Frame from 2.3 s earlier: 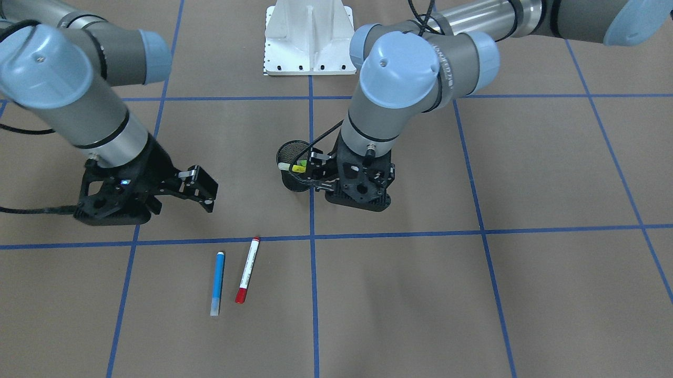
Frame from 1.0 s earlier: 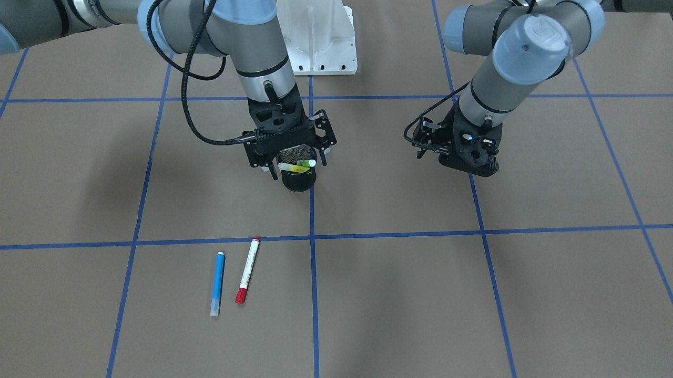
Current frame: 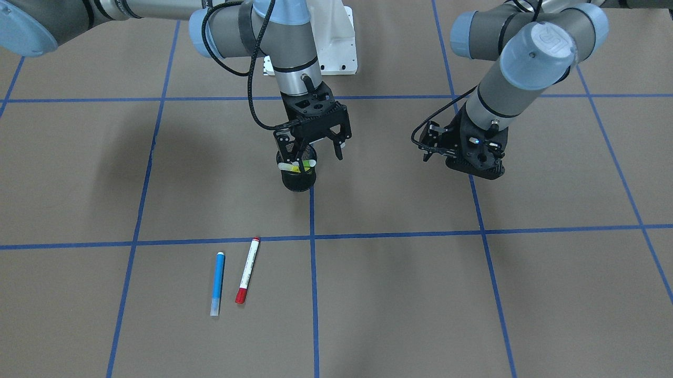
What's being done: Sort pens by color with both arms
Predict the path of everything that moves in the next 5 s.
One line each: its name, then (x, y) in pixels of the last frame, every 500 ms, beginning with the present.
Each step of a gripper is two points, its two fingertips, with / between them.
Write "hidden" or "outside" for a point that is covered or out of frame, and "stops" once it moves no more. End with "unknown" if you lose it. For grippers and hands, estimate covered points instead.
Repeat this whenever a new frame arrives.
robot's right gripper: (338, 159)/(303, 173) (333, 167)/(303, 180) (331, 170)/(304, 181) (328, 174)/(303, 183) (324, 173)/(302, 182) (322, 166)/(300, 174) (325, 163)/(303, 172) (325, 163)/(304, 172) (322, 164)/(307, 170) stops

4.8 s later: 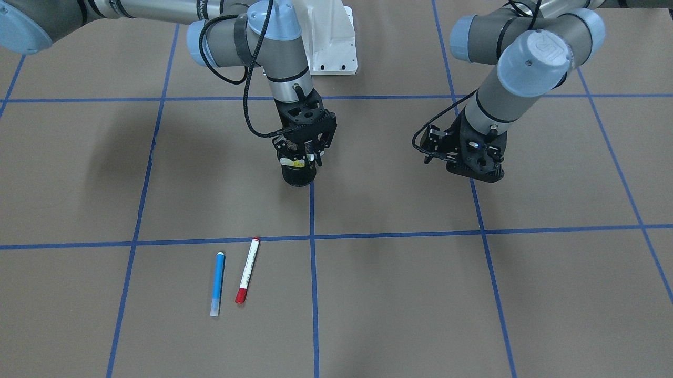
green pen: (301, 164) (301, 160) (302, 157) (303, 153) (300, 153) (295, 155) (281, 186) (270, 215) (272, 235) (274, 254) (277, 264)
robot's right gripper: (318, 165)/(308, 170) (318, 165)/(308, 169) (317, 165)/(310, 167) (317, 151)/(310, 154) (310, 146)/(302, 149) (302, 153)/(293, 156) (297, 190)/(288, 192) (283, 232)/(274, 232) (279, 261)/(270, 261) stops

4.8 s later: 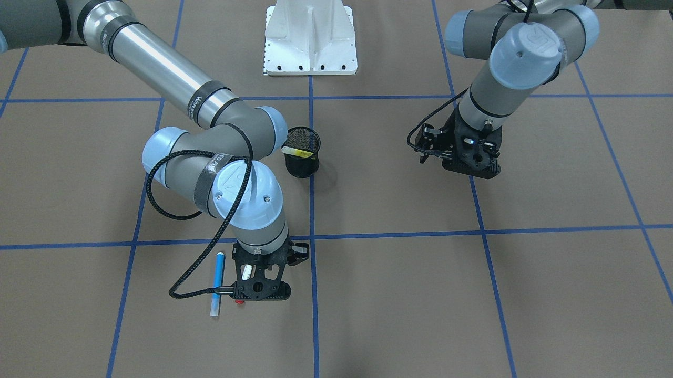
robot's left gripper: (457, 169)/(423, 161) (457, 169)/(423, 161) (455, 168)/(421, 160) (443, 165)/(409, 157) (422, 157)/(388, 155) (396, 155)/(360, 147) (366, 171)/(336, 157) (333, 163)/(300, 142) (319, 163)/(288, 142) (314, 166)/(284, 145) (303, 160)/(276, 139)
robot's right gripper: (280, 266)/(272, 266) (282, 266)/(272, 266) (284, 268)/(268, 268) (267, 267)/(240, 270) (212, 260)/(178, 266) (147, 248)/(105, 253) (120, 245)/(75, 248) (111, 244)/(63, 245) (51, 252)/outside outside outside

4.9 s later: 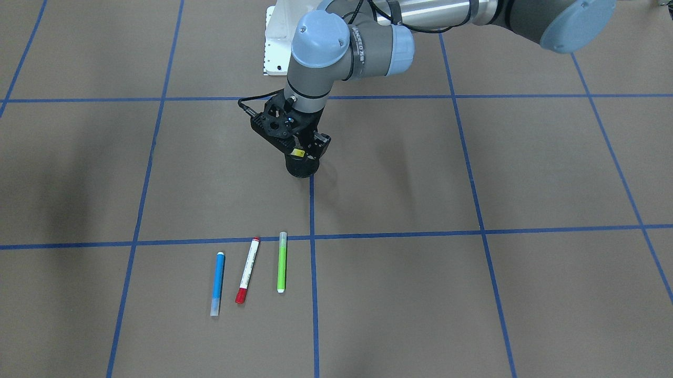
robot's left gripper: (305, 160)/(277, 139) (300, 159)/(277, 141) (300, 161)/(279, 144) (302, 164)/(281, 148) (304, 167)/(283, 151) (304, 167)/(282, 151) (302, 163)/(281, 147) (301, 163)/(281, 147) (299, 161)/(283, 149) (298, 160)/(286, 151) (297, 159)/(289, 153)

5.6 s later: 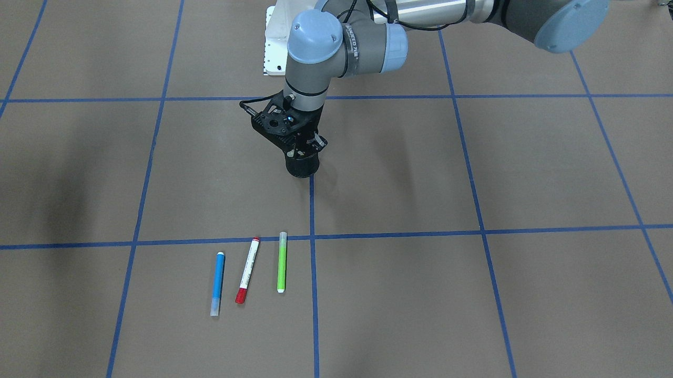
yellow pen: (300, 152) (300, 145) (300, 139) (303, 161) (318, 208) (322, 242) (309, 250) (306, 250) (302, 250) stops
robot's left gripper: (296, 157)/(290, 153) (292, 144)/(286, 140) (288, 141)/(282, 137) (301, 175)/(293, 171) (327, 223)/(319, 220) (324, 231)/(316, 230) (310, 238)/(302, 238) (310, 245)/(302, 245) (308, 246)/(301, 245) (310, 247)/(298, 245) (317, 252)/(296, 249)

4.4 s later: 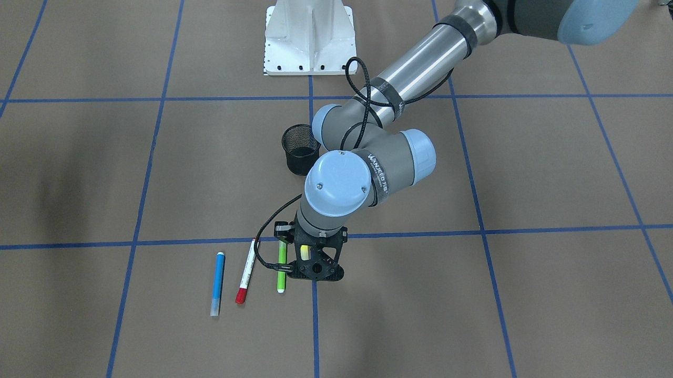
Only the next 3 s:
robot's left gripper: (309, 246)/(299, 245) (312, 248)/(294, 246) (382, 253)/(343, 248) (509, 221)/(468, 213) (625, 161)/(586, 148) outside outside

